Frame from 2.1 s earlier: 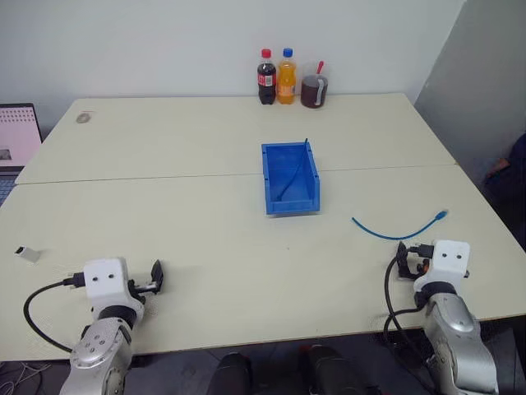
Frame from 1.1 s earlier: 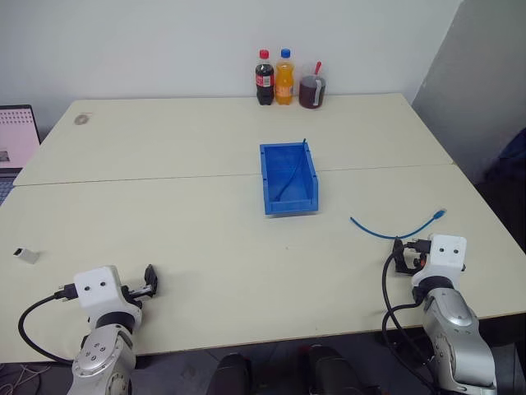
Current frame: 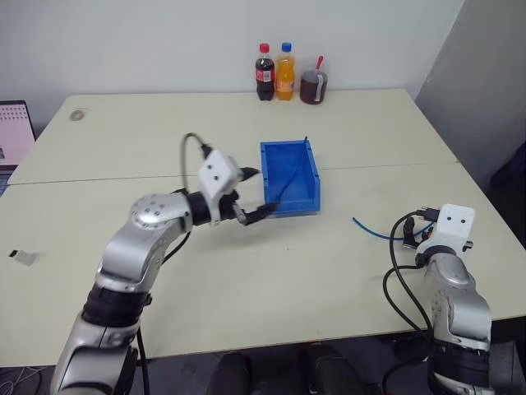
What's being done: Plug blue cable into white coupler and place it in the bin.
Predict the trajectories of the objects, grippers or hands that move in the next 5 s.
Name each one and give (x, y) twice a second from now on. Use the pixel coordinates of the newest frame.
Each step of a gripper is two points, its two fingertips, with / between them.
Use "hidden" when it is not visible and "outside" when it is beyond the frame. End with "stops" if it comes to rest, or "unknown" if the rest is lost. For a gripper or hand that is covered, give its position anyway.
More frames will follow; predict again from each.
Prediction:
blue network cable: (400, 235) (400, 235) (404, 239) (414, 255) (373, 265) (294, 265) (295, 266) (295, 267) (297, 267) (297, 267) (304, 257)
left gripper: (260, 171)/(280, 203) (290, 182)/(301, 220) (300, 188)/(307, 226) (289, 197)/(296, 236) (223, 235)/(240, 268) (147, 307)/(193, 314) (177, 283)/(207, 301) (208, 259)/(221, 288) (230, 246)/(232, 278) (236, 258)/(236, 275) (243, 260)/(243, 265)
right gripper: (409, 217)/(455, 223) (418, 219)/(447, 225) (429, 221)/(441, 226) (421, 228)/(425, 229) (327, 246)/(328, 242) (251, 263)/(251, 259) (270, 263)/(276, 251) (289, 264)/(300, 243) (303, 266)/(317, 238) (306, 264)/(322, 235) (305, 251)/(321, 226)

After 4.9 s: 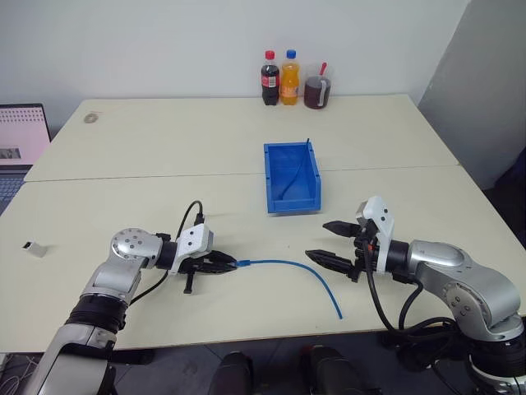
blue network cable: (298, 266) (330, 222) (345, 207) (359, 210) (366, 204) (368, 202) (368, 199) (368, 195) (360, 187) (350, 177) (349, 176)
left gripper: (238, 262)/(238, 267) (263, 251)/(263, 254) (278, 246)/(278, 249) (285, 249)/(284, 251) (286, 248)/(285, 250) (289, 247)/(288, 249) (280, 260)/(282, 268) (268, 277)/(274, 292) (165, 295)/(185, 295) (43, 317)/(80, 290) (18, 284)/(52, 259)
right gripper: (305, 252)/(322, 225) (305, 249)/(316, 226) (301, 281)/(305, 261) (288, 248)/(294, 239) (282, 244)/(286, 239) (280, 239)/(284, 236) (283, 238)/(286, 235) (285, 236)/(288, 234) (285, 232)/(287, 229) (284, 227)/(285, 224) (282, 228)/(284, 225)

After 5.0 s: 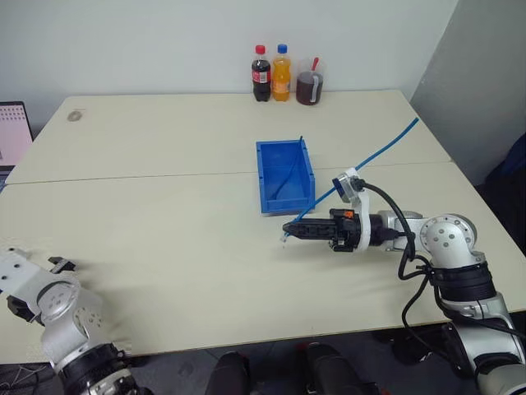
left gripper: (18, 284)/(52, 259) (13, 276)/(45, 251) (8, 272)/(39, 246) (2, 267)/(30, 241) (6, 268)/(34, 244) (16, 262)/(33, 247) (25, 258)/(36, 247) (38, 253)/(50, 244) (83, 223)/(96, 216) (78, 229)/(113, 211) (73, 236)/(109, 212)

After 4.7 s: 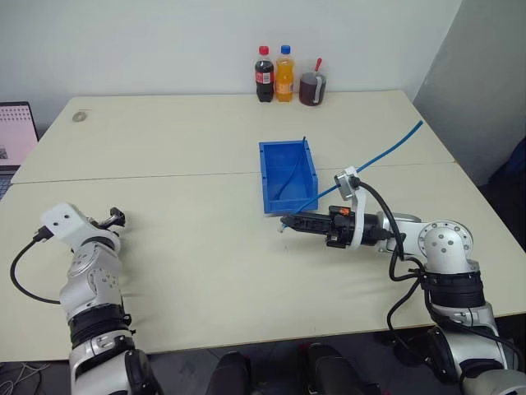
blue network cable: (351, 176) (353, 177) (355, 178) (358, 175) (363, 171) (367, 166) (342, 174) (321, 186) (318, 195) (316, 202) (311, 203)
white coupler: hidden hidden hidden hidden hidden (236, 244) (265, 252) (280, 255) (279, 255) (279, 252) (280, 248)
left gripper: (75, 232)/(115, 211) (72, 238)/(105, 213) (68, 244)/(95, 215) (115, 239)/(130, 229) (178, 240)/(188, 241) (240, 242)/(247, 253) (268, 249)/(274, 263) (284, 252)/(288, 267) (283, 251)/(287, 267) (283, 248)/(288, 263) (285, 244)/(291, 258)
right gripper: (280, 220)/(283, 217) (282, 220)/(285, 218) (284, 221)/(287, 218) (285, 217)/(288, 215) (288, 213)/(290, 210) (290, 208)/(293, 205) (279, 219)/(281, 214) (271, 228)/(274, 221) (274, 238)/(276, 231) (275, 245)/(277, 238) (272, 245)/(273, 238)

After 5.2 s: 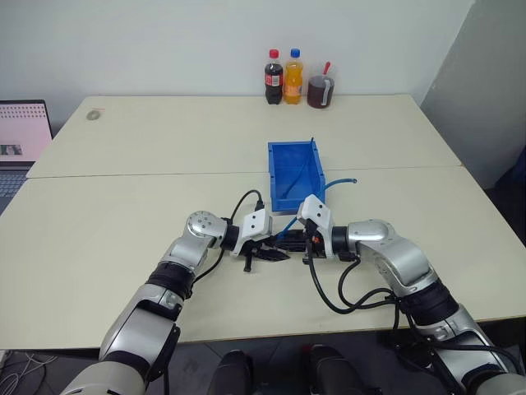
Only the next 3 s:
blue network cable: (309, 202) (321, 194) (318, 200) (312, 202) (301, 206) (295, 209) (324, 184)
white coupler: (280, 248) (281, 246) (281, 247) (280, 249) (276, 250) (273, 252) (280, 233)
left gripper: (285, 244)/(291, 258) (285, 243)/(290, 257) (285, 243)/(289, 257) (284, 243)/(289, 257) (280, 244)/(285, 257) (277, 246)/(282, 259) (266, 230)/(276, 258)
right gripper: (270, 244)/(271, 237) (277, 236)/(279, 229) (277, 240)/(279, 232) (275, 242)/(277, 235) (270, 244)/(272, 237) (268, 246)/(269, 239) (279, 223)/(280, 219)

